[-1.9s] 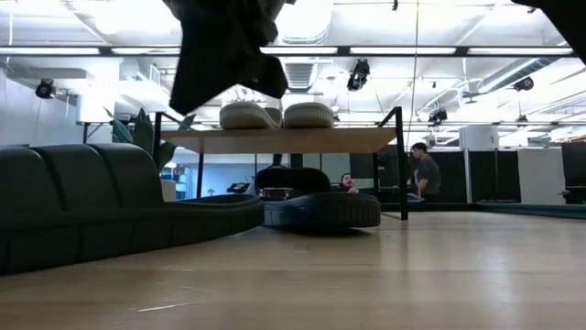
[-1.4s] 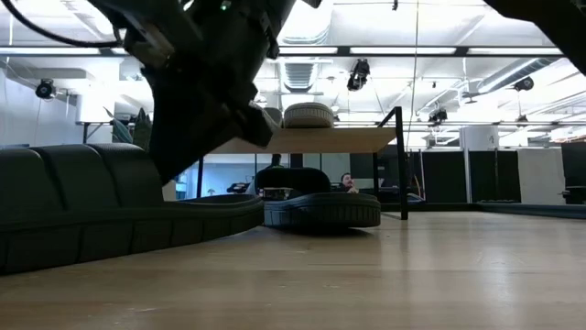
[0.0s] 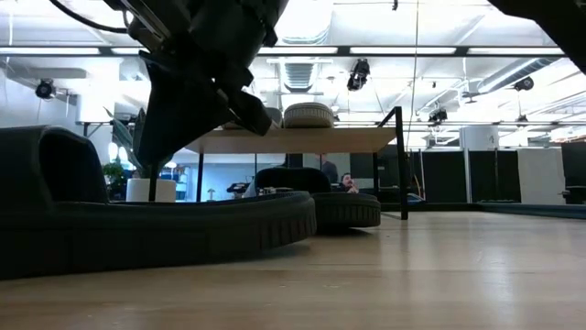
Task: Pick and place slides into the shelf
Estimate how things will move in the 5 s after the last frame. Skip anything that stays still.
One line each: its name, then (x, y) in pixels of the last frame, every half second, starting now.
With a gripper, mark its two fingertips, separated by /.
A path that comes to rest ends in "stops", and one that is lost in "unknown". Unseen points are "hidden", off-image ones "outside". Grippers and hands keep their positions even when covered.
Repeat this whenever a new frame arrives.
black slide sandal: (124, 215) (156, 210) (177, 208) (179, 209) (179, 209) (174, 199) (204, 169) (217, 168) (211, 193) (211, 204) (213, 204)
robot's left gripper: outside outside (95, 143)/(95, 143) outside outside outside outside outside outside outside (87, 195)/(87, 195)
robot's right gripper: (149, 157)/(150, 157) (132, 146)/(133, 146) (97, 121)/(98, 122) (164, 122)/(164, 121) (157, 139)/(152, 115) (151, 167)/(148, 141) (215, 150)/(216, 149) (232, 162)/(234, 160) (204, 149)/(219, 141) (250, 132)/(261, 128) (327, 55)/(328, 55)

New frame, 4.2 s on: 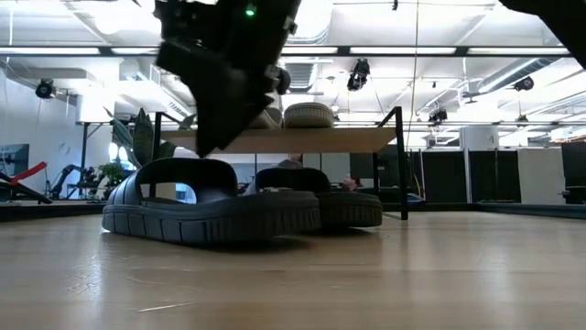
black slide sandal: (317, 201) (317, 201) (317, 201) (335, 201) (335, 201) (335, 201) (334, 201) (333, 203) (338, 201) stops
black slide sandal: (211, 204) (211, 204) (213, 204) (233, 204) (233, 204) (233, 204) (233, 204) (247, 203) (246, 203) (218, 203) (227, 203)
robot's left gripper: outside (8, 166)/(8, 166) (119, 197)/(119, 197) (183, 187)/(183, 187) (135, 153)/(135, 153) (108, 129)/(108, 129) (118, 200)/(118, 200) (194, 210)/(194, 210) (161, 230)/(161, 230) (183, 203)/(183, 203) (169, 169)/(169, 169)
robot's right gripper: (204, 151)/(220, 145) (274, 89)/(282, 90) (343, 50)/(343, 50) (368, 55)/(369, 55) (446, 123)/(446, 123) (395, 193)/(395, 193) (362, 178)/(362, 178) (363, 213)/(363, 213) (394, 201)/(394, 201) (409, 198)/(409, 198) (418, 194)/(418, 194)

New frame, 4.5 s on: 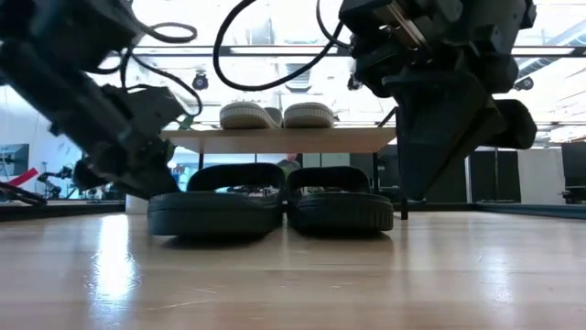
black slide sandal: (338, 201) (338, 201) (338, 201) (338, 201) (336, 201) (334, 201) (332, 201) (332, 201) (316, 200) stops
black slide sandal: (218, 203) (227, 203) (237, 203) (246, 203) stops
robot's left gripper: (183, 203)/(183, 203) (169, 169)/(169, 169) (138, 91)/(138, 91) (236, 199)/(236, 199) (201, 223)/(201, 223) (221, 208)/(221, 208) (126, 169)/(126, 169) (112, 169)/(112, 169) stops
robot's right gripper: (409, 198)/(409, 198) (418, 194)/(418, 194) (383, 181)/(383, 181) (383, 163)/(383, 163) (434, 165)/(434, 165) (441, 166)/(441, 166) (402, 196)/(402, 196) (389, 222)/(389, 222) (352, 226)/(352, 226) (357, 216)/(357, 216) (339, 203)/(339, 203)

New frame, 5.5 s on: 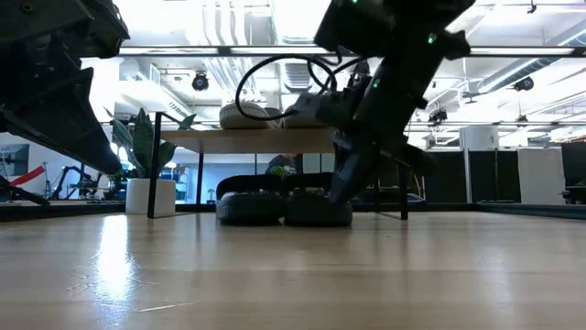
robot's left gripper: (115, 167)/(115, 167) (116, 167)/(116, 167) (161, 189)/(161, 189) (208, 209)/(208, 209) (213, 204)/(213, 204) (213, 201)/(213, 201) (195, 127)/(195, 127) (164, 132)/(164, 132) stops
robot's right gripper: (332, 205)/(332, 205) (331, 189)/(331, 189) (335, 64)/(335, 64) (362, 22)/(362, 22) (364, 36)/(364, 36) (373, 47)/(373, 47) (400, 183)/(400, 183) (365, 192)/(365, 192) (347, 225)/(347, 226) (298, 189)/(298, 189) (287, 166)/(287, 166)

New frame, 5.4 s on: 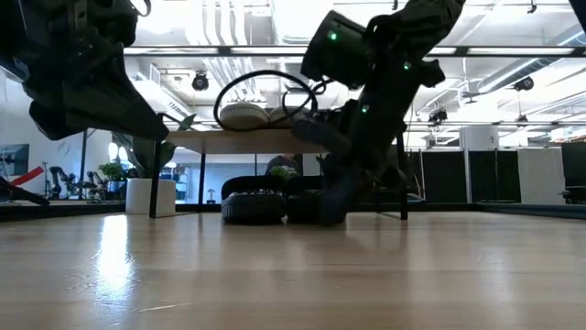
robot's left gripper: (163, 132)/(163, 132) (164, 131)/(164, 131) (182, 143)/(182, 143) (253, 204)/(253, 204) (249, 212)/(249, 212) (275, 135)/(275, 135) outside (192, 29)/(192, 29) (194, 84)/(194, 84) (180, 86)/(180, 86) (176, 96)/(176, 96)
robot's right gripper: (323, 228)/(323, 228) (317, 212)/(317, 212) (297, 148)/(297, 148) (395, 31)/(395, 31) (401, 59)/(401, 59) (398, 51)/(398, 51) (335, 48)/(335, 48) (397, 40)/(397, 40) (395, 70)/(395, 70) (447, 102)/(447, 102) (475, 94)/(475, 94)

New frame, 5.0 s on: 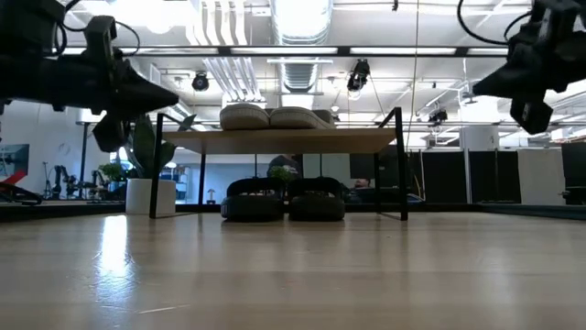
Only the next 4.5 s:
robot's left gripper: (176, 96)/(176, 96) (178, 96)/(178, 96) (179, 76)/(179, 76) (184, 107)/(184, 107) (181, 154)/(181, 154) (173, 196)/(173, 196) (169, 220)/(169, 220) (182, 209)/(182, 209) stops
robot's right gripper: (475, 94)/(475, 94) (455, 93)/(455, 93) (454, 74)/(454, 74) (454, 94)/(454, 94) stops

